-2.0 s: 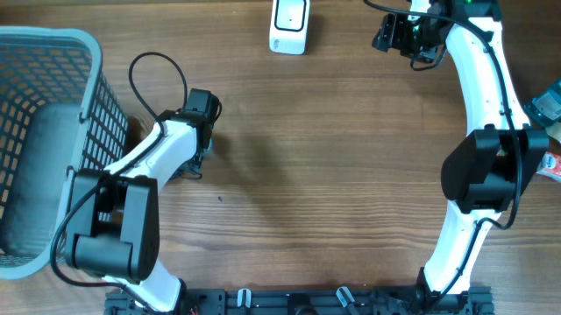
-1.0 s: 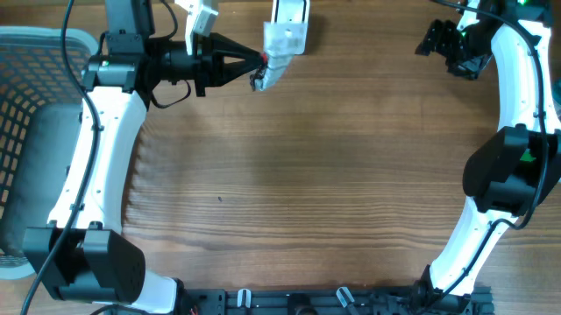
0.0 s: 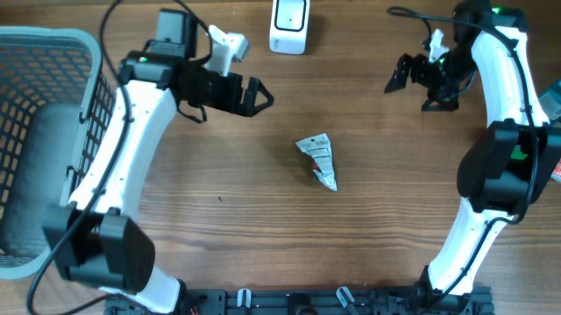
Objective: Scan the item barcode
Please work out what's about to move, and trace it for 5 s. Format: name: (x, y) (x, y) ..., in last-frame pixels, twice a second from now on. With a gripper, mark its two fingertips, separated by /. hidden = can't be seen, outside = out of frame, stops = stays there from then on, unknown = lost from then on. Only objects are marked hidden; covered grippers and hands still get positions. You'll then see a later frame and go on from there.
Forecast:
silver and red snack packet: (320, 160) (319, 161) (314, 163) (315, 164) (315, 165) (316, 165) hidden hidden hidden hidden (250, 49)
robot's left gripper: (237, 92)/(271, 101) (208, 93)/(248, 102) (175, 102)/(215, 106) (180, 115)/(219, 118) (180, 115)/(219, 118) (180, 116)/(219, 119) (181, 116)/(220, 119) (181, 111)/(220, 115) (181, 100)/(220, 104) stops
robot's right gripper: (386, 91)/(421, 108) (338, 159)/(375, 161) (327, 164)/(366, 159) (291, 156)/(333, 154) (300, 166)/(336, 166) (311, 165)/(329, 166) (316, 159)/(330, 153) (302, 126)/(310, 114) (291, 96)/(300, 81) (292, 105)/(296, 85) (262, 107)/(266, 84)

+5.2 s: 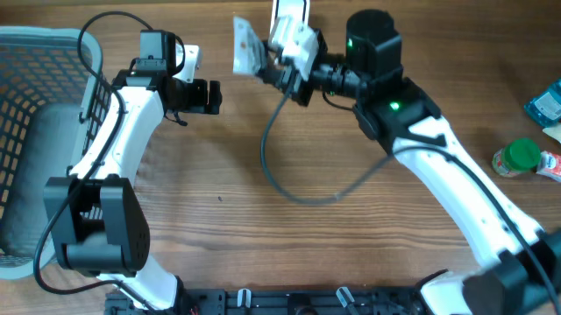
silver and red snack packet: (250, 49) (258, 8) (264, 11) (274, 17) (279, 18) (273, 14) (364, 53) (490, 107) (495, 110) (499, 115) (499, 125)
robot's left gripper: (180, 97)/(220, 99) (180, 97)/(220, 96) (180, 97)/(220, 97) (180, 97)/(220, 96) (180, 98)/(220, 97) (180, 99)/(220, 98) (180, 102)/(220, 97) (152, 24)/(201, 24) (32, 45)/(121, 53) outside/(87, 109) outside/(69, 114)
robot's right gripper: (251, 66)/(258, 47) outside outside (273, 18)/(272, 29) (276, 17)/(275, 29) (270, 16)/(269, 24) (377, 19)/(393, 27) (506, 77)/(525, 85) (525, 74)/(545, 77) (494, 100)/(512, 103) (491, 116)/(526, 125)

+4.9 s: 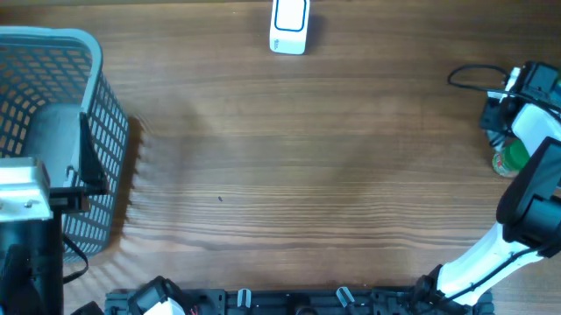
robot's left gripper: outside/(76, 113) outside/(100, 134) (35, 135)/(137, 153) (115, 257)/(213, 272) (155, 243)/(229, 285) (186, 241)/(239, 285) (202, 263)/(247, 302) (202, 263)/(247, 302) (202, 263)/(247, 302) (192, 241)/(242, 287) (230, 204)/(226, 226)
robot's right gripper: (494, 116)/(511, 120) (481, 11)/(536, 11) outside (537, 294)/outside outside (410, 283)/(500, 251) (388, 211)/(451, 176) (384, 167)/(434, 150) (380, 171)/(426, 155) stops

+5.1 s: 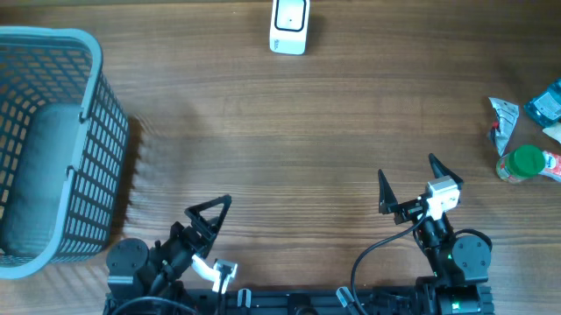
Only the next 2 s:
robot's left gripper: (228, 199)/(221, 219) (187, 169)/(229, 200) (168, 164)/(213, 173) (164, 166)/(209, 171) (164, 165)/(208, 171)

